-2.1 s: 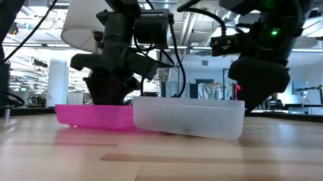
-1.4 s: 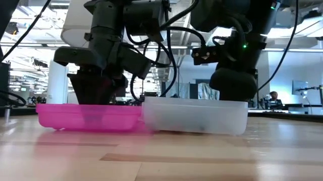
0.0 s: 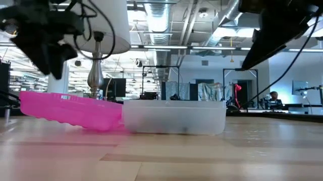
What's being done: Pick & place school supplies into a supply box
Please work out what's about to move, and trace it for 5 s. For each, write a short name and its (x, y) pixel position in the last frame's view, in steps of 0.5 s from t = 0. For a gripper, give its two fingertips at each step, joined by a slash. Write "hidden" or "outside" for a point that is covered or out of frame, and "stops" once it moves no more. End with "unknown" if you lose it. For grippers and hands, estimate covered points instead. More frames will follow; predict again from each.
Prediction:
clear supply box with pink lid: (124, 114) (124, 114) (124, 114) (118, 114) (115, 113) (116, 108) (116, 104) (120, 97) (134, 88) (143, 89) (156, 107)
robot's left gripper: (60, 78)/(49, 74) (58, 101)/(48, 99) (56, 116)/(47, 116) (58, 121)/(49, 120) (69, 116)/(60, 116) (68, 117)/(59, 114) (64, 112)/(55, 108) (74, 96)/(66, 90) (99, 69)/(93, 64) (120, 67)/(117, 60) (130, 70)/(127, 63)
robot's right gripper: (243, 67)/(242, 70) (245, 86)/(243, 89) (230, 116)/(228, 117) (212, 136)/(211, 135) (208, 135)/(208, 135) (207, 135)/(206, 135) (206, 134)/(206, 134) (205, 133)/(204, 133) (199, 129)/(199, 129) (195, 126)/(195, 127) (194, 125)/(195, 127)

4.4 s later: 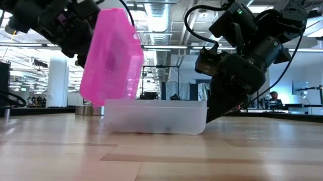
clear supply box with pink lid: (141, 85) (154, 103) (156, 107) (156, 107) (158, 107) (160, 108) (161, 108) stops
robot's left gripper: (116, 67)/(113, 61) (130, 70)/(127, 62) (117, 71)/(114, 64) (107, 96)/(103, 91) (114, 111)/(110, 109) (124, 106)/(123, 103) (125, 106)/(123, 102) (127, 98)/(126, 93) (127, 100)/(126, 96) stops
robot's right gripper: (195, 126)/(195, 127) (194, 125)/(194, 126) (212, 115)/(213, 116) (185, 64)/(186, 68) (183, 71)/(183, 74) (178, 77)/(178, 80) (187, 92)/(187, 94) (186, 76)/(186, 79) (193, 63)/(193, 66) stops

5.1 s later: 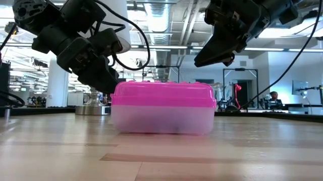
robot's left gripper: (129, 98)/(126, 96) (131, 99)/(128, 97) (132, 99)/(129, 97) (133, 99)/(130, 97) (133, 99)/(130, 97) (133, 99)/(130, 98) (136, 61)/(135, 51) (119, 16)/(115, 5) (98, 16)/(91, 5) (82, 26)/(76, 15) (84, 44)/(78, 34)
robot's right gripper: (195, 62)/(195, 65) (195, 62)/(195, 65) (196, 64)/(197, 67) (197, 65)/(197, 68) (196, 65)/(197, 68) (196, 65)/(197, 68) (205, 45)/(205, 50) (223, 11)/(223, 15) (241, 22)/(240, 27) (255, 31)/(253, 35) (255, 47)/(253, 51)

